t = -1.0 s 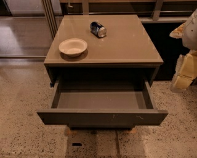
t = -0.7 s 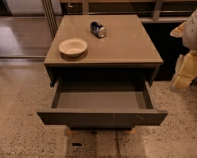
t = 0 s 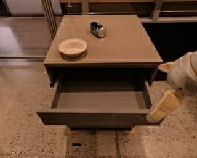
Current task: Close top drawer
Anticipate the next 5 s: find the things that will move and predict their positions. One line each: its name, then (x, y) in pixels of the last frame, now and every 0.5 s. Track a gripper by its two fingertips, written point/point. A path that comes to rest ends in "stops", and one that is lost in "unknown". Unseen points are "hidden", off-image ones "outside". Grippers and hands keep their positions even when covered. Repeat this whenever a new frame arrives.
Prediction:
gray top drawer: (102, 101) (102, 101) (102, 101) (102, 101) (102, 101) (102, 101) (102, 101) (102, 101) (102, 98) (102, 95) (102, 93)
robot gripper with yellow fingers: (159, 67)/(149, 119) (155, 84)/(145, 114) (149, 95)/(147, 101) (144, 102)/(142, 107) (139, 110)/(137, 114) (136, 116)/(134, 119) (132, 122)/(131, 124) (130, 121)/(128, 123) (128, 119)/(127, 121) (127, 114)/(126, 116) (126, 106)/(125, 108)

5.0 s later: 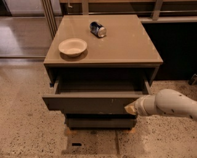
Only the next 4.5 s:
gray top drawer: (102, 93) (102, 89) (102, 86) (102, 84) stops
robot gripper with yellow fingers: (126, 106)/(125, 108) (126, 101)/(125, 103) (126, 94)/(125, 96) (125, 90)/(124, 91) (125, 87)/(123, 89) (125, 91)/(123, 93) (126, 104)/(124, 106) (125, 104)/(123, 106) (125, 104)/(124, 106) (128, 101)/(121, 111)

